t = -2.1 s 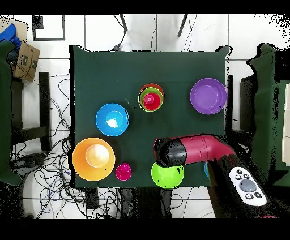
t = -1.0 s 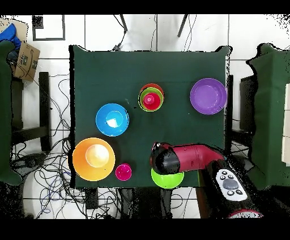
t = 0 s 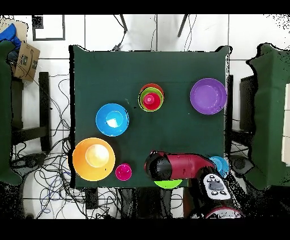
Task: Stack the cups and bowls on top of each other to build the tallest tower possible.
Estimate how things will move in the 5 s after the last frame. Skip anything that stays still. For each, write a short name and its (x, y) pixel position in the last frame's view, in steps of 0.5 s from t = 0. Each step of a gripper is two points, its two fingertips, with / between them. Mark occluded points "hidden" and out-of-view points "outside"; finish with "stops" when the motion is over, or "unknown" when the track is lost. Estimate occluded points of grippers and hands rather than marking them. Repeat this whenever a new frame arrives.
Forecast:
gripper: (159, 155)/(167, 158) (162, 159)/(169, 162) (159, 163)/(167, 167) (157, 161)/(164, 165) (154, 163)/(162, 167) (154, 164)/(161, 168) (157, 163)/(164, 167) (160, 162)/(167, 166) (157, 159)/(164, 164) (154, 156)/(161, 161) (153, 156)/(160, 161)

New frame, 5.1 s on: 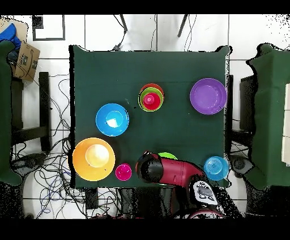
lime green bowl: (165, 168) (165, 168) (165, 168) (165, 168) (166, 169) (169, 171) (175, 172) (180, 167) (182, 154) (181, 139) (174, 129)
gripper: (153, 156)/(160, 161) (152, 156)/(159, 161) (151, 157)/(158, 162) (151, 155)/(158, 160) (153, 155)/(160, 159) (157, 159)/(158, 160) (161, 159)/(161, 159) (166, 159)/(166, 159) (171, 143)/(171, 143) (172, 130)/(172, 130) (166, 119)/(166, 119)

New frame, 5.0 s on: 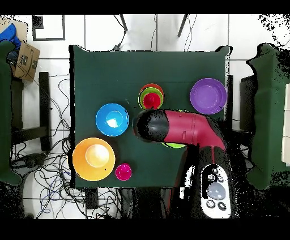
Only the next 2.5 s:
lime green bowl: (174, 129) (162, 123) (153, 120) (143, 109) hidden hidden
gripper: (164, 117)/(164, 117) (151, 112)/(151, 112) (142, 110)/(142, 110) (136, 105)/(136, 105) (130, 100)/(130, 100) (135, 100)/(135, 100)

